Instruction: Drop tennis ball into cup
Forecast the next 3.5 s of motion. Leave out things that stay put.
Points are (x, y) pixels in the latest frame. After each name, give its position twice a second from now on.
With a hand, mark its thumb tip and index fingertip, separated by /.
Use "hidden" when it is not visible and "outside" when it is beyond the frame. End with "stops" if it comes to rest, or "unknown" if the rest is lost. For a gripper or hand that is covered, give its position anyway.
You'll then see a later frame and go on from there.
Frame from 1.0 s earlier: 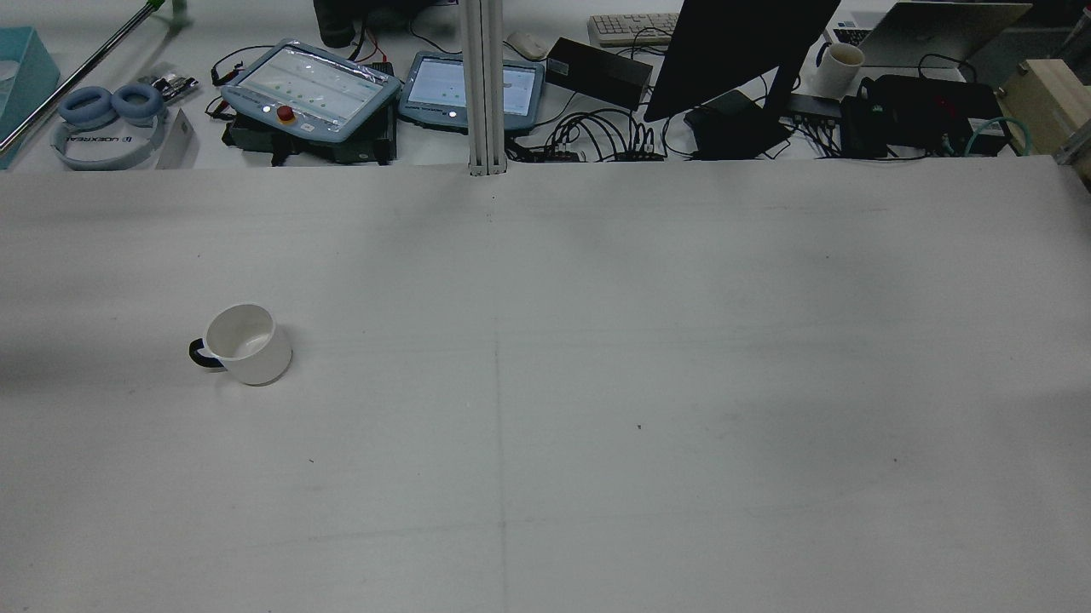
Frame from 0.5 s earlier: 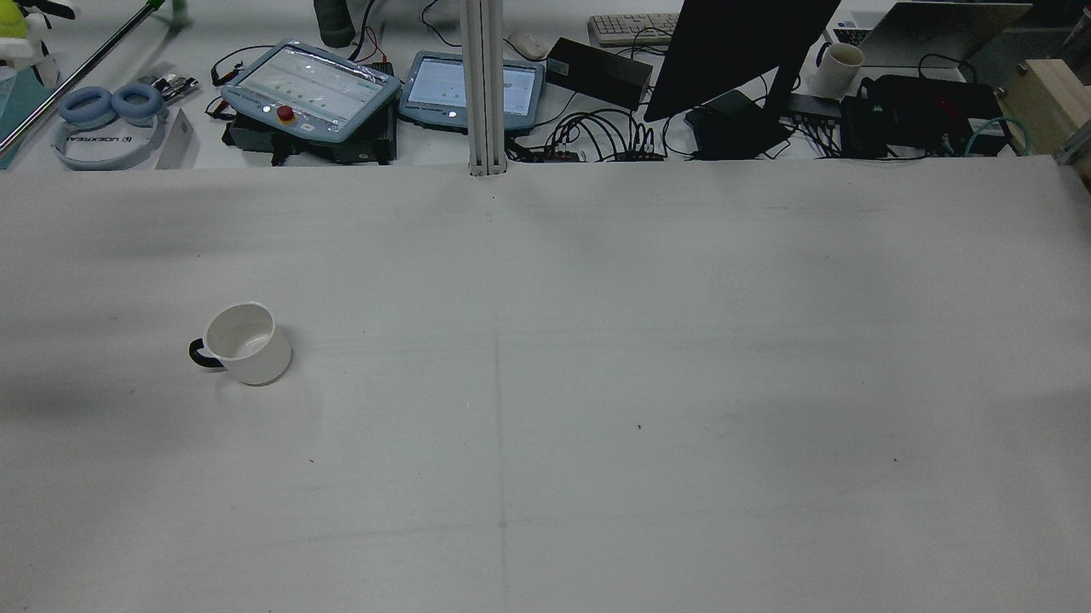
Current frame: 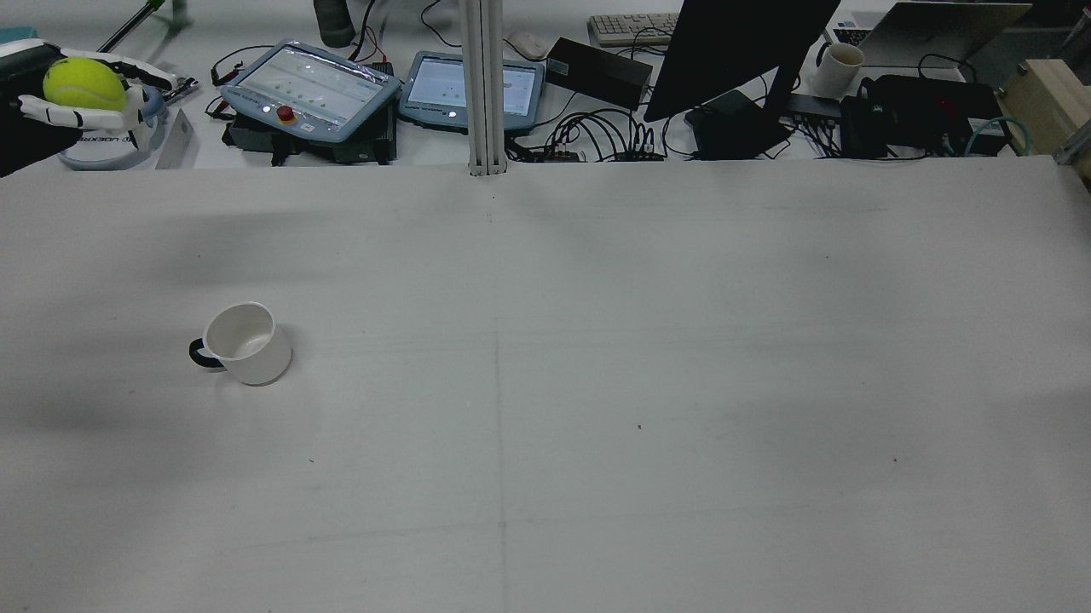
yellow tennis ball: (84, 89) (150, 140) (196, 227) (207, 244) (244, 342) stops
five-fingered robot hand: (126, 121)/(140, 102) (182, 172)/(196, 154) (224, 259)/(240, 241) (235, 265)/(249, 233) (217, 258)/(244, 212) (184, 204)/(210, 157) outside outside

